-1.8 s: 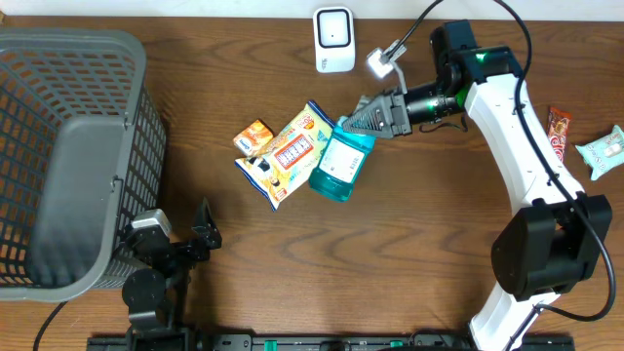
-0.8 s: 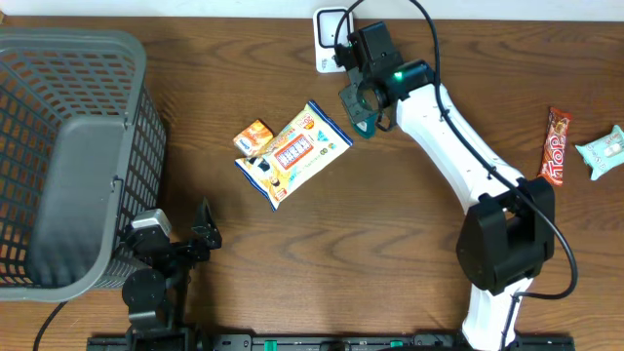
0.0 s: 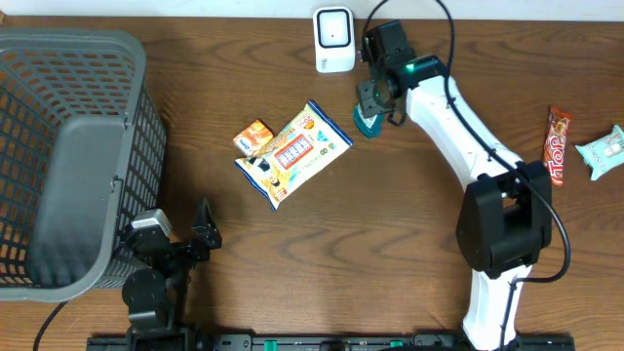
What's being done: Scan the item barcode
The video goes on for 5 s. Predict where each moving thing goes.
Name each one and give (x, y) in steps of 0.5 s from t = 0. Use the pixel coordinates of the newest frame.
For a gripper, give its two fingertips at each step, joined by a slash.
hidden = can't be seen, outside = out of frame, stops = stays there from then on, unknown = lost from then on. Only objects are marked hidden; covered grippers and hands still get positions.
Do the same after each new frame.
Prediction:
teal mouthwash bottle: (370, 107) (371, 99) (367, 101) (365, 100) (369, 88) stops
robot's right gripper: (366, 100)/(391, 94) (371, 92)/(375, 91) (359, 101)/(384, 97) (352, 101)/(383, 96) (371, 96)/(374, 95) (366, 100)/(383, 99) (366, 105)/(414, 106) (390, 106)/(438, 130) (371, 58)/(417, 83) (350, 57)/(395, 72) (353, 74)/(391, 84)

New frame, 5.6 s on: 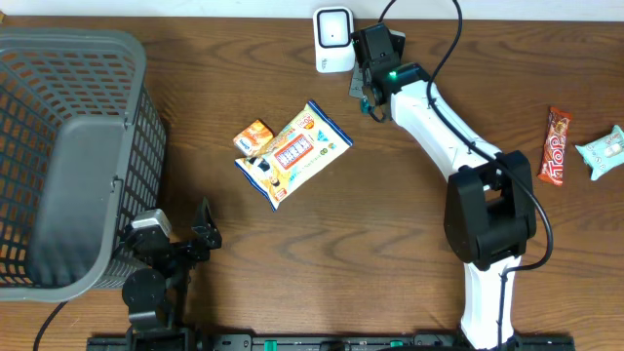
teal mouthwash bottle: (371, 87) (359, 102) (345, 132) (339, 152) (362, 138) (387, 101) hidden (355, 9) (340, 18) (328, 21) (365, 42)
robot's right gripper: (370, 78)/(380, 80) (355, 96)/(364, 97) (351, 128)/(355, 130) (353, 147)/(354, 146) (366, 130)/(374, 128) (380, 91)/(391, 89) (387, 24)/(399, 21) (344, 4)/outside (329, 19)/(334, 13) (318, 23)/(323, 17) (340, 54)/(344, 47)

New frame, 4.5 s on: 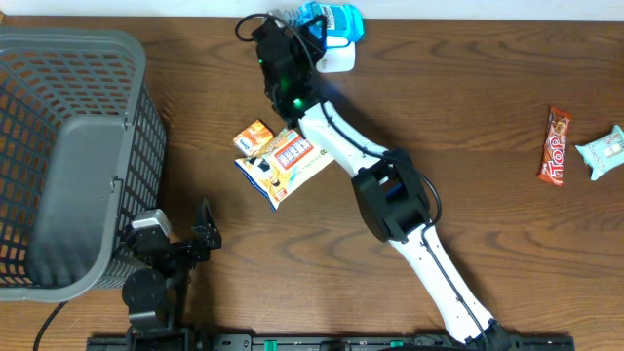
teal mouthwash bottle: (328, 21) (372, 43) (437, 53) hidden (600, 115) stops
red Top chocolate bar: (555, 146) (555, 146) (555, 146) (563, 151) (578, 162) stops
mint green packet: (605, 152) (605, 152) (605, 152) (611, 161) (621, 178) stops
robot's right gripper: (317, 24)/(322, 18) (345, 55)/(350, 48) (475, 57)/(486, 54) (571, 97)/(583, 97) (550, 99)/(591, 107) (453, 86)/(492, 123) (379, 112)/(414, 154) (309, 89)/(350, 118) (275, 131)/(311, 148) (288, 148)/(297, 155) (292, 155)/(292, 155)

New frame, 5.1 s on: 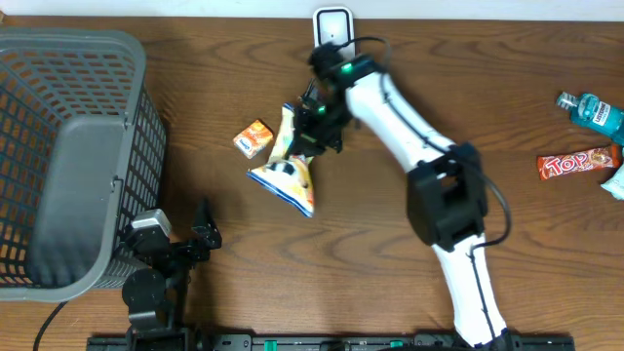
pale yellow snack bag: (292, 159) (307, 159) (311, 152) (324, 146) (327, 146) (327, 146) (327, 140) (332, 141) (329, 146) (320, 150) (345, 180)
robot's right gripper: (290, 158)/(290, 158) (301, 155)/(301, 155) (308, 157)/(308, 157) (327, 150)/(327, 150) (331, 151)/(331, 151) (335, 158)/(335, 158) (325, 140)/(325, 140) (341, 139)/(341, 139) (304, 162)/(304, 162) (300, 160)/(300, 160) (348, 193)/(348, 193)

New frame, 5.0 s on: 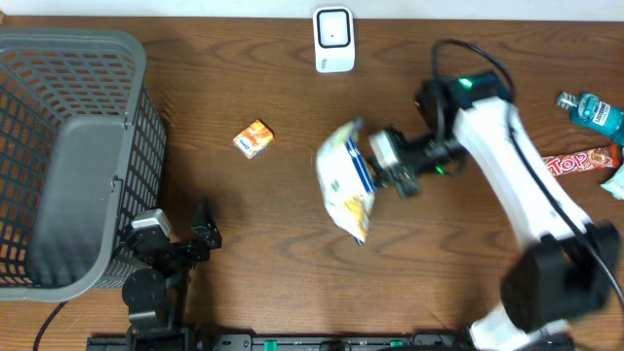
pale yellow snack bag: (345, 180) (388, 206) (383, 184) (376, 125) (362, 86) (345, 57) (323, 63) (324, 75) (385, 92) (460, 110) (536, 128)
robot's right gripper: (348, 193)/(348, 193) (382, 210)/(382, 210) (378, 183)/(378, 183) (381, 123)/(381, 123) (363, 82)/(363, 82) (346, 51)/(346, 51) (330, 58)/(330, 58) (328, 70)/(328, 70) (345, 103)/(345, 103) (481, 84)/(481, 84) (552, 115)/(554, 116)

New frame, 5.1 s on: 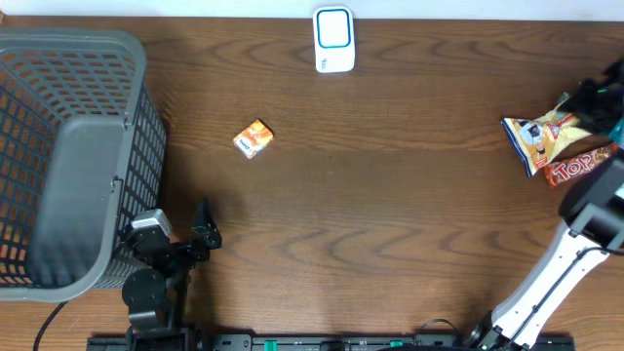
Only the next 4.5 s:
small orange packet: (253, 138) (253, 138) (253, 138) (253, 138) (253, 138) (253, 138) (297, 142) (302, 145) (294, 148) (288, 152)
robot's right gripper: (565, 107)/(580, 120) (501, 47)/(528, 80) (301, 106)/(329, 99) (262, 124)/(275, 113) (252, 128)/(265, 118) (258, 136)/(261, 134) (304, 139)/(304, 139) (336, 146)/(336, 146) (305, 149)/(305, 149) (295, 155)/(295, 155)

